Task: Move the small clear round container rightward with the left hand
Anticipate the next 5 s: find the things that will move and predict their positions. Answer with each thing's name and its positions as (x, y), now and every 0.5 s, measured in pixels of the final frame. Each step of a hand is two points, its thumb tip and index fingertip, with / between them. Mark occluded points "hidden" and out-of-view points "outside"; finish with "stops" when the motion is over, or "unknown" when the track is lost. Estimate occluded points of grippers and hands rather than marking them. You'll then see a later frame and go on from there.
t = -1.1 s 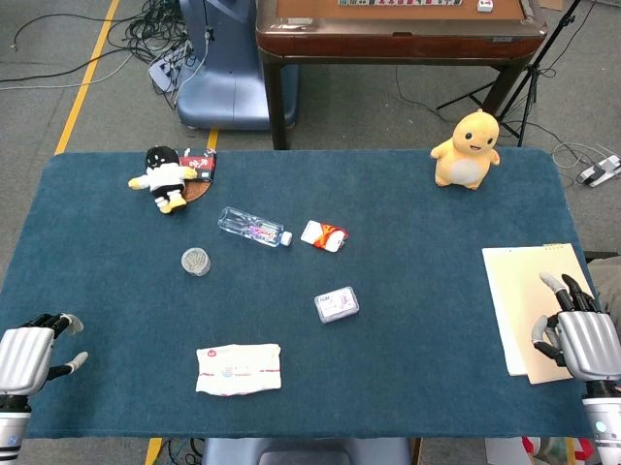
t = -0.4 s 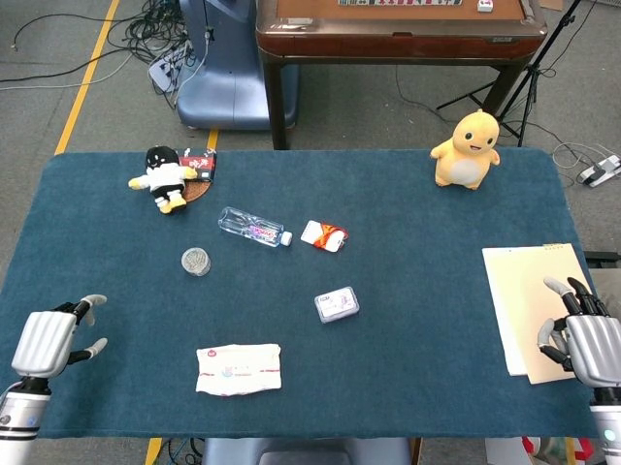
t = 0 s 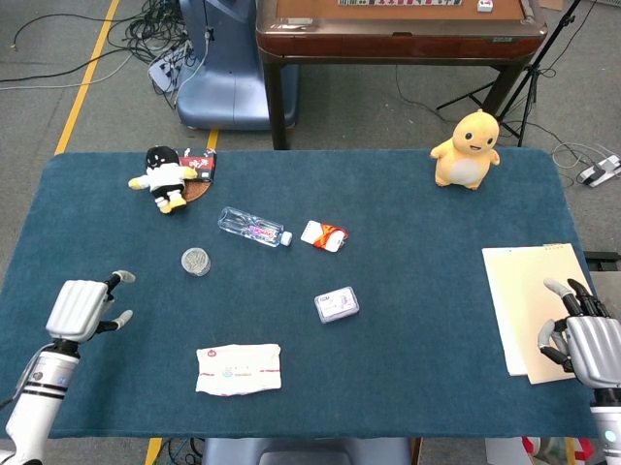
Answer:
small clear round container: (196, 262) (196, 262) (196, 262) (196, 262) (197, 263) (205, 271) (217, 286) (220, 291) (220, 291) (220, 291) (235, 286)
left robot hand: (130, 313)/(133, 279) (154, 293)/(157, 260) (165, 278)/(169, 245) (166, 275)/(171, 242) (173, 280)/(179, 247) (192, 289)/(199, 256) (209, 301)/(220, 269) (211, 305)/(223, 272) (201, 299)/(215, 264) (203, 294)/(215, 254) (221, 294)/(235, 250)
right robot hand: (551, 322)/(545, 281) (558, 321)/(553, 281) (562, 322)/(556, 280) (562, 322)/(557, 280) (561, 322)/(556, 280) (564, 322)/(558, 280) stops

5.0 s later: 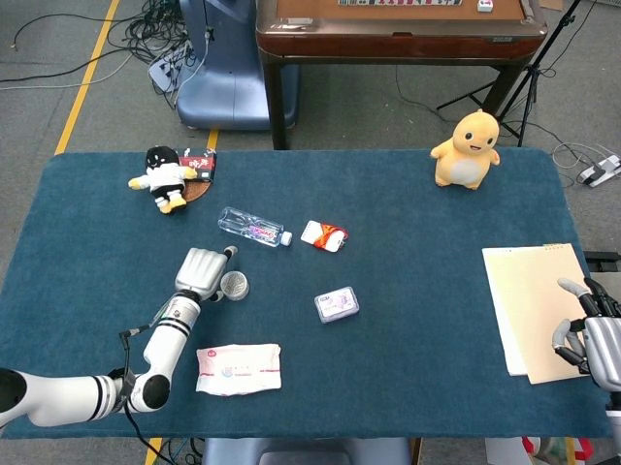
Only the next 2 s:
left robot hand: (221, 294)/(235, 250) (240, 299)/(256, 255) (215, 313)/(231, 265) (163, 335)/(173, 292) (107, 364)/(109, 330)

